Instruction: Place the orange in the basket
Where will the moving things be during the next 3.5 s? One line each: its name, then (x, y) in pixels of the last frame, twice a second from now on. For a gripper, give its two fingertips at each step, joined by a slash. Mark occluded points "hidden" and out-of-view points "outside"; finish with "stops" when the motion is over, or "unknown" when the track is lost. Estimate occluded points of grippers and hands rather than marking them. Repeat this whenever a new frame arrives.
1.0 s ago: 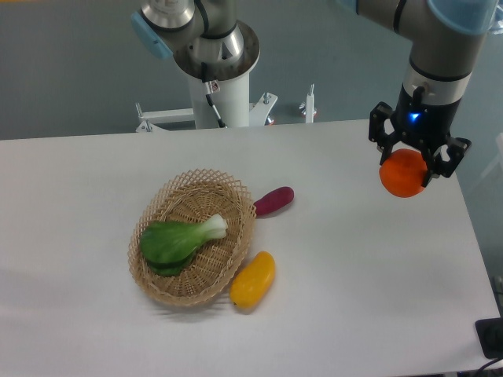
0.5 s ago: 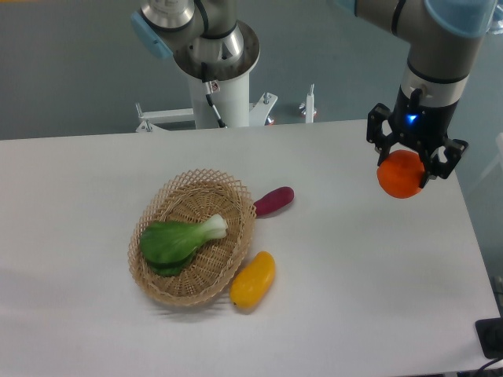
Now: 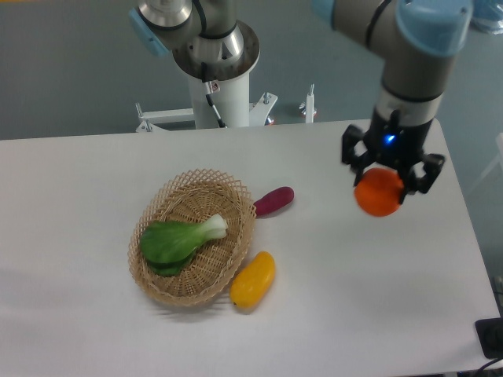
orange: (379, 192) (294, 240) (220, 263) (198, 267) (180, 270) (182, 278) stops
gripper: (394, 199)/(359, 186) (307, 246)/(271, 240) (232, 265)/(201, 257) (198, 268)/(171, 259) (194, 274)/(165, 264) (200, 278)/(159, 263) (249, 272)/(201, 261) (327, 237)/(279, 220)

